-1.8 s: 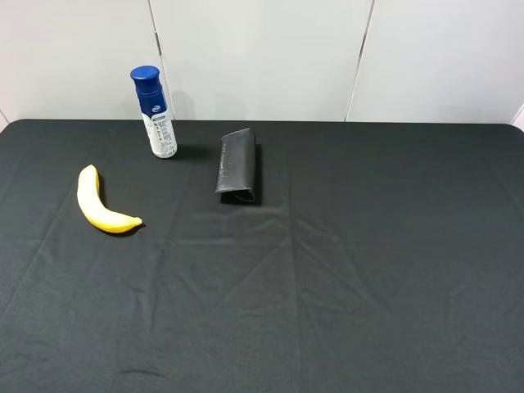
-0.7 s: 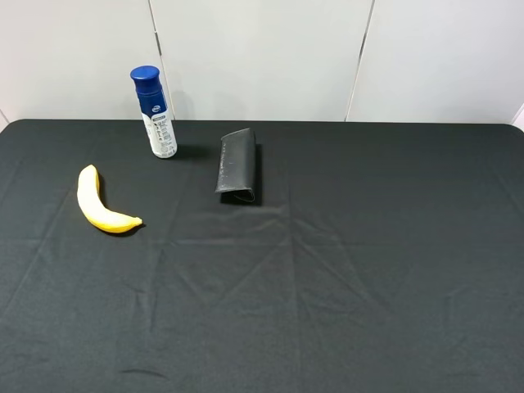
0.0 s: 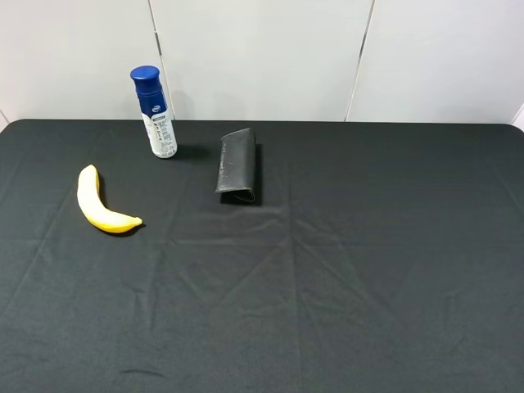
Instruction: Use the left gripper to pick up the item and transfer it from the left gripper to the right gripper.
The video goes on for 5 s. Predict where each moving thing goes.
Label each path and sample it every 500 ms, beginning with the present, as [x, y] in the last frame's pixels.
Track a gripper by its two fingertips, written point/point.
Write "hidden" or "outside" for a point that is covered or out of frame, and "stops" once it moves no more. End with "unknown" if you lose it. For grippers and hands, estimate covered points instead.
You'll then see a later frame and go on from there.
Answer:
yellow banana: [100, 205] [100, 205] [100, 205] [100, 205] [100, 205] [104, 203] [108, 201] [113, 201] [103, 194] [81, 174] [63, 169]
left gripper: outside outside [0, 233]/[58, 192] [30, 236]/[90, 199] [80, 242]/[142, 209] [92, 238]/[135, 213] [103, 234]/[128, 217] [106, 233]/[125, 217] [92, 225]/[114, 212] [59, 208]/[87, 197] [24, 204]/[58, 197]

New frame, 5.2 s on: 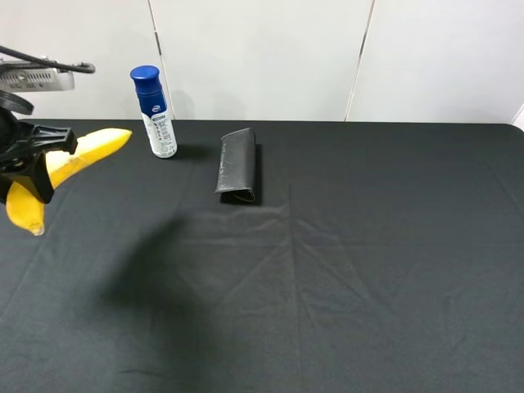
yellow banana: [57, 172] [92, 187] [148, 195] [193, 195] [232, 188] [272, 195] [305, 193] [314, 194] stops
left gripper: [11, 206]/[47, 201] [43, 211]/[68, 217] [103, 214]/[123, 225] [146, 214]/[163, 226] [184, 210]/[200, 222] [235, 214]/[249, 227] [272, 212]/[288, 225] [279, 214]/[296, 228] [279, 214]/[296, 229] [276, 211]/[296, 233] [256, 200]/[286, 241]
right gripper: outside outside outside [413, 156]/[459, 192] [370, 149]/[407, 185] [338, 162]/[372, 192] [323, 161]/[355, 191] [319, 167]/[348, 194] [330, 175]/[341, 187] stops

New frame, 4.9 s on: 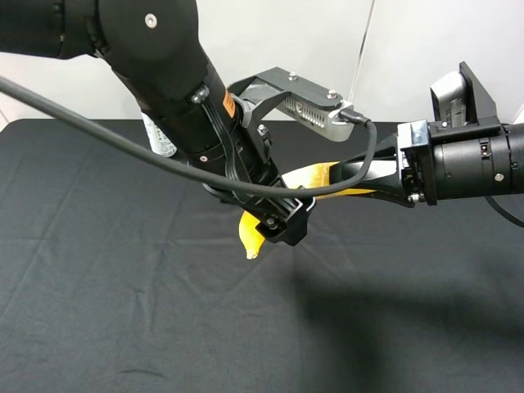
yellow banana: [315, 192] [315, 192] [315, 193] [315, 195] [321, 191] [326, 188] [338, 190] [349, 187] [354, 188] [356, 200] [356, 206]
left gripper: [266, 202]/[297, 243] [223, 194]/[247, 234] [109, 206]/[126, 240] [0, 221]/[5, 249] outside outside outside outside outside outside outside
right gripper: [330, 175]/[341, 187] [331, 175]/[341, 187] [332, 177]/[341, 188] [332, 179]/[342, 190] [337, 175]/[346, 187] [340, 173]/[350, 185] [353, 174]/[362, 187] [361, 171]/[372, 185] [363, 170]/[375, 184] [363, 181]/[376, 193] [359, 183]/[379, 202]

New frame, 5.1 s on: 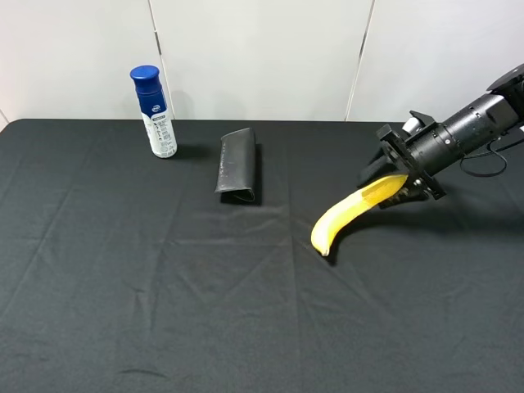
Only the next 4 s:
yellow banana: [355, 206] [360, 224] stops
right gripper: [357, 183]/[380, 205] [357, 174]/[392, 202] [385, 145]/[427, 169] [415, 113]/[467, 132] outside outside outside outside outside

